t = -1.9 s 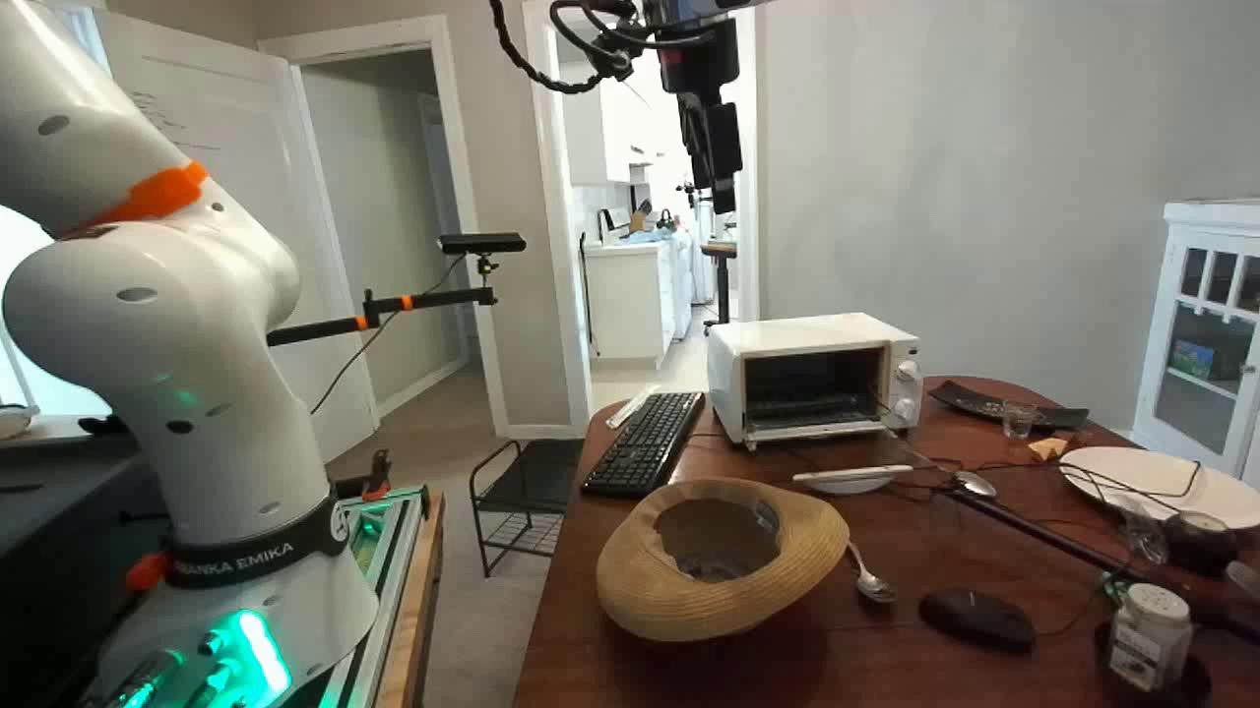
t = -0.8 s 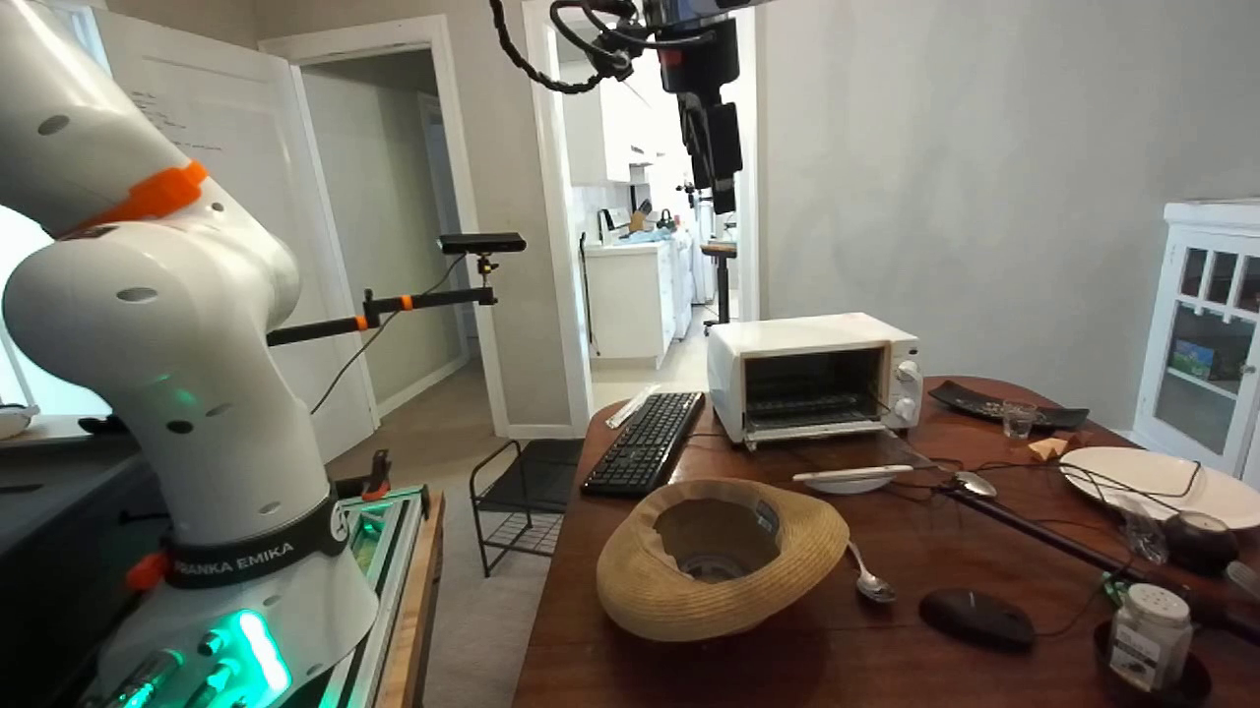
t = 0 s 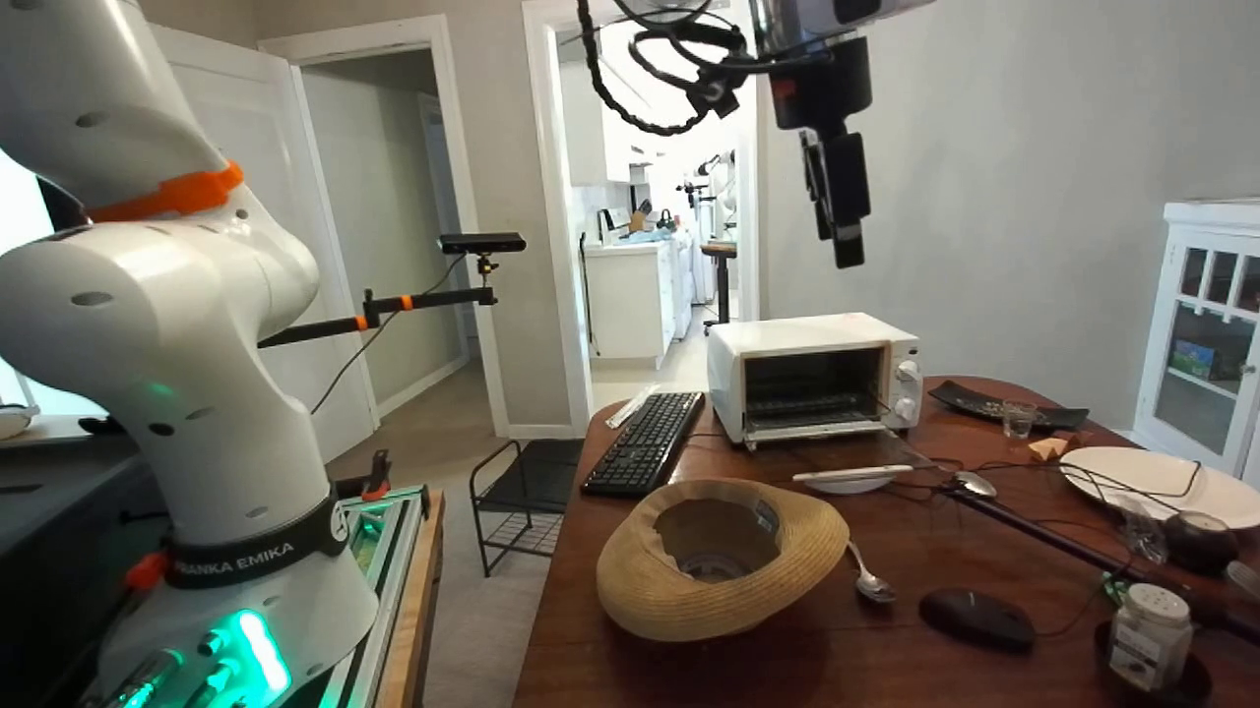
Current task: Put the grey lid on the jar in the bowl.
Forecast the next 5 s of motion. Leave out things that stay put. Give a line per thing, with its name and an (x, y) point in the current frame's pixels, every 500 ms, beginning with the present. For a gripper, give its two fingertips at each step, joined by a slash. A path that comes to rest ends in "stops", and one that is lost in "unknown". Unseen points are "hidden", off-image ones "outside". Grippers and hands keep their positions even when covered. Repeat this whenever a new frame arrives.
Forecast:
gripper: (852, 266)/(831, 241) (990, 341)/(966, 303) (988, 330)/(962, 293) (1021, 338)/(997, 298) (1242, 453)/(1216, 386) outside (1255, 619)/outside (1203, 704)/outside outside outside outside

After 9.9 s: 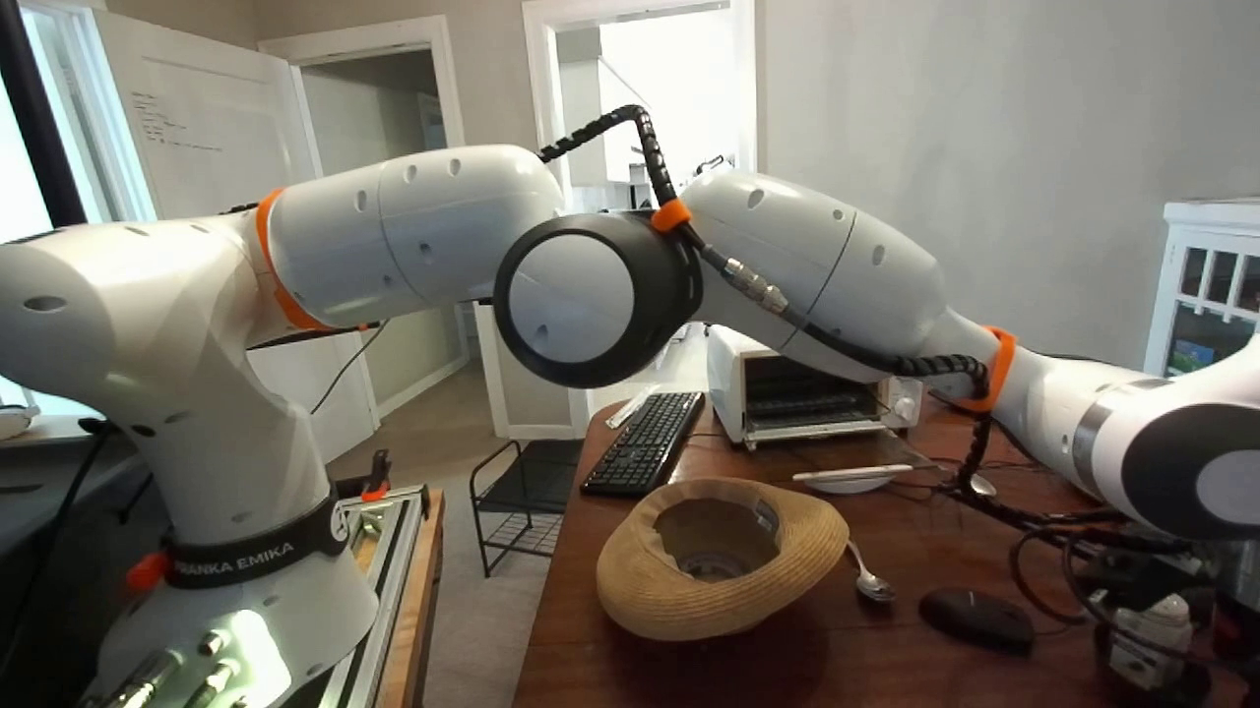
grey lid: hidden hidden (1231, 612) (1194, 604) (1163, 598) (1147, 602) stops
gripper: outside outside outside (1184, 588)/(1186, 566) (1179, 590)/(1182, 568) (1162, 595)/(1165, 573) (1158, 606)/(1159, 584) (1159, 608)/(1156, 585) (1175, 611)/(1169, 585) (1175, 612)/(1168, 586) (1164, 603)/(1157, 577)

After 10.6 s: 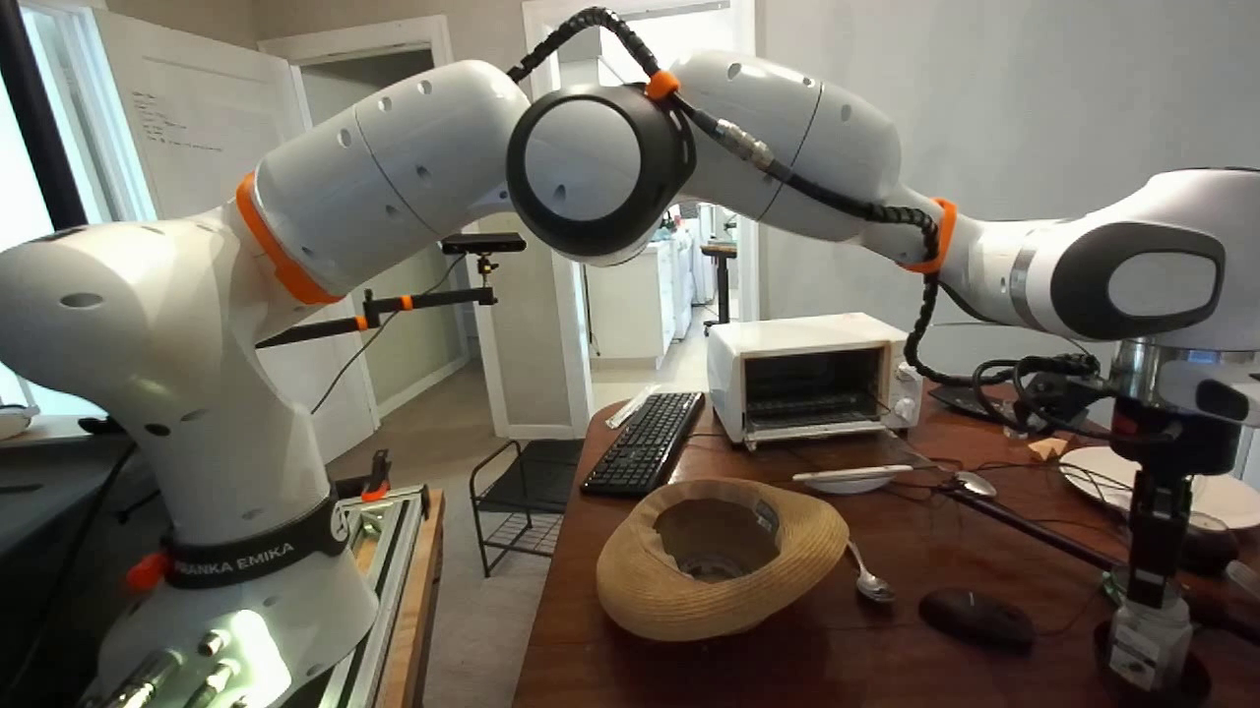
grey lid: (1130, 592) (1130, 592) (1130, 592) (1131, 593) (1132, 594) (1130, 592) (1128, 592) (1041, 688) (1056, 700) stops
gripper: (1149, 604)/(1149, 580) (1150, 611)/(1150, 586) (1152, 612)/(1152, 588) (1154, 611)/(1154, 587) (1155, 608)/(1154, 583) (1149, 610)/(1147, 586) (1151, 613)/(1148, 571) (1153, 609)/(1149, 562) (1139, 581)/(1129, 537) (1061, 598)/(1038, 553) (1034, 670)/(1015, 614)

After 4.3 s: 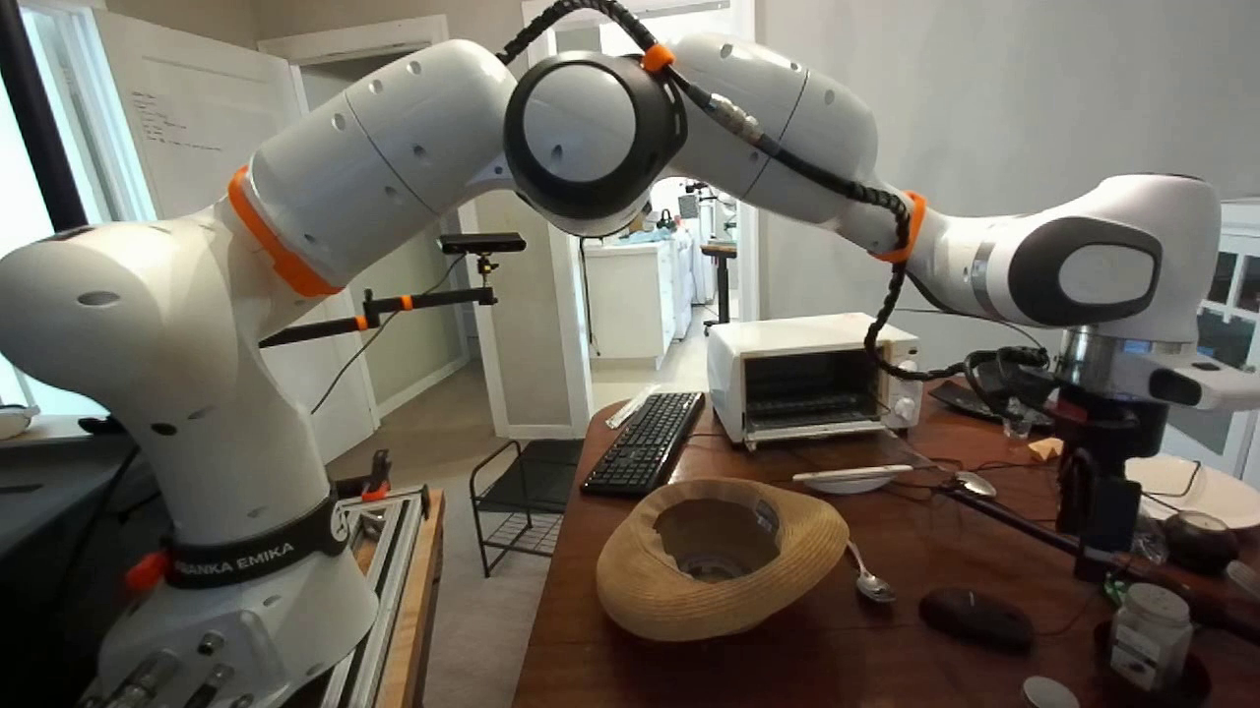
grey lid: (1051, 694) (1051, 694) (1051, 694) (1051, 694) (1051, 694) (1051, 693) (1050, 680) (1052, 663) (1063, 631) (1074, 600) (1106, 549)
gripper: (1093, 581)/(1071, 538) (1035, 647)/(1015, 595) (1039, 698)/(1021, 636) (1055, 701)/(1041, 638) outside/(1073, 668) outside/(1067, 670) outside/(1057, 662) (1060, 699)/(1060, 665) (1052, 691)/(1054, 660) (1086, 632)/(1086, 603) (1128, 578)/(1124, 552)

